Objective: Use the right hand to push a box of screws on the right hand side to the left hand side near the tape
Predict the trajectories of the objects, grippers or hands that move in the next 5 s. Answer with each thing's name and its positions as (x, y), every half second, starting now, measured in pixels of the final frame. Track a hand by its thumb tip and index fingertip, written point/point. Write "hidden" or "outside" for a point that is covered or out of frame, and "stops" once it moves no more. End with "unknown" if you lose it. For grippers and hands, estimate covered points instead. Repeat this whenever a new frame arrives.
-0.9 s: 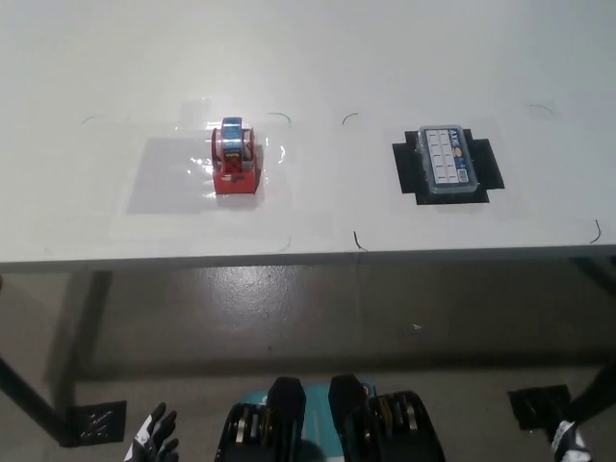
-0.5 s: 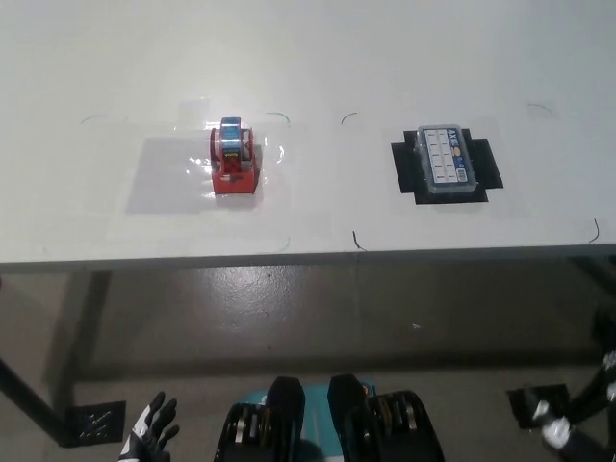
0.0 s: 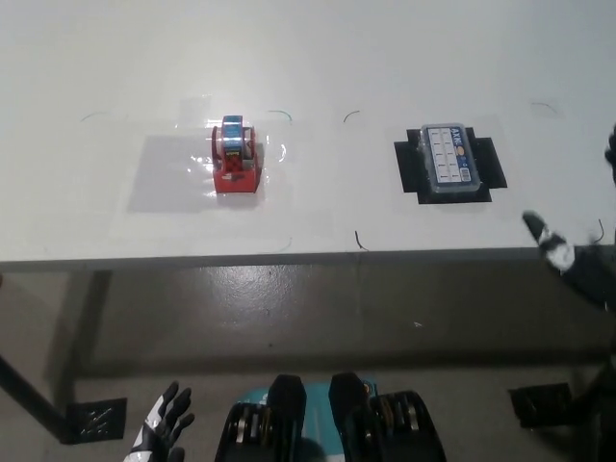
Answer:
clear plastic screw box: (449, 158) (449, 158) (447, 158) (437, 161) (420, 166) (371, 175) (324, 185) (303, 189) (296, 190) (288, 192) (278, 195)
left robot hand: (179, 449)/(175, 383) (189, 446)/(182, 373) (198, 451)/(189, 368) (195, 457)/(192, 373) (194, 460)/(195, 375) (195, 457)/(195, 373) (194, 455)/(194, 369) (192, 452)/(191, 364) (178, 452)/(183, 360) (177, 452)/(184, 357) (179, 451)/(186, 355)
right robot hand: (527, 215)/(614, 121) (489, 114)/(564, 41) (467, 96)/(524, 60) (459, 104)/(494, 97) (470, 109)/(477, 121) (441, 120)/(438, 137) (407, 132)/(393, 149) (392, 142)/(373, 160) (387, 146)/(369, 169) (380, 149)/(361, 173) (369, 150)/(350, 175)

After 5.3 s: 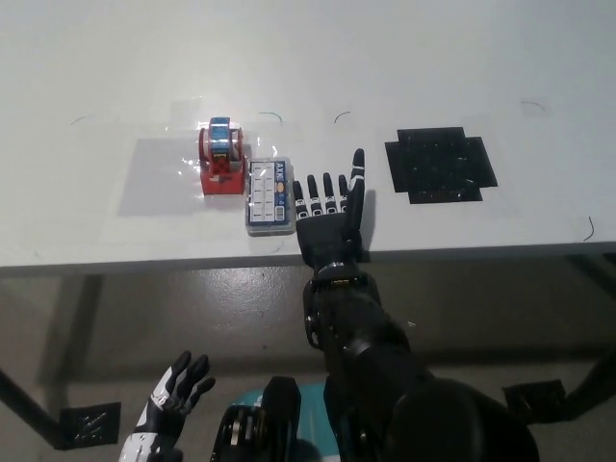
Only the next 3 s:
left robot hand: (178, 449)/(187, 352) (176, 448)/(185, 349) (181, 444)/(182, 352) (171, 424)/(173, 338) (155, 392)/(157, 321) (138, 358)/(140, 306) (134, 381)/(144, 334)
right robot hand: (360, 150)/(342, 176) (338, 149)/(328, 168) (441, 168)/(465, 162) (549, 291)/(583, 258) (526, 394)/(569, 337) (447, 440)/(496, 365) (472, 423)/(526, 351)

